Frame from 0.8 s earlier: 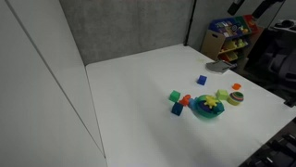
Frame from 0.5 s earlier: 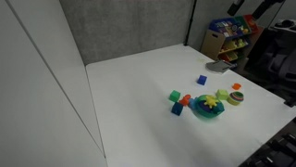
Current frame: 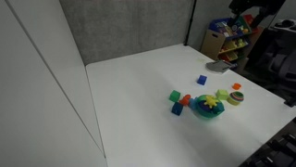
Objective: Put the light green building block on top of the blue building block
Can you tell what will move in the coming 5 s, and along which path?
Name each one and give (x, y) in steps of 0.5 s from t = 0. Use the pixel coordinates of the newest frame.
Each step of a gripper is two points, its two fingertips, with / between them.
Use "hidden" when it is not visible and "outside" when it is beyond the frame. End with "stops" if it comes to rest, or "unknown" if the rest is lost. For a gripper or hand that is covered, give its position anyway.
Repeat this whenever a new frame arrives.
light green building block: (222, 95) (222, 95) (222, 95) (222, 95) (222, 95) (222, 95) (222, 95) (222, 95) (222, 95) (222, 95) (217, 90)
gripper: (253, 29)/(231, 27) (251, 39)/(235, 40) (248, 47)/(234, 48) (244, 51)/(231, 52) (235, 64)/(223, 65) (233, 75)/(221, 76) (235, 83)/(224, 84) (237, 86)/(225, 87) (231, 90)/(219, 90) (228, 93)/(217, 94) (225, 94)/(218, 94)

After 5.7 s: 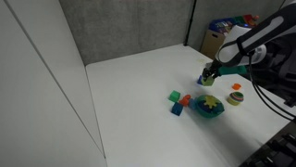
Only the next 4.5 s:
light green building block: (208, 80) (200, 79) (195, 85) (191, 93) (187, 99) (183, 102) (180, 103) stops
gripper: (212, 80)/(205, 81) (204, 78)/(196, 79) (203, 79)/(196, 80) (196, 89)/(189, 91) (193, 97)/(187, 101) (187, 100)/(181, 103) (184, 100)/(178, 104) (185, 96)/(176, 103) (191, 86)/(181, 91) (209, 70)/(197, 75)

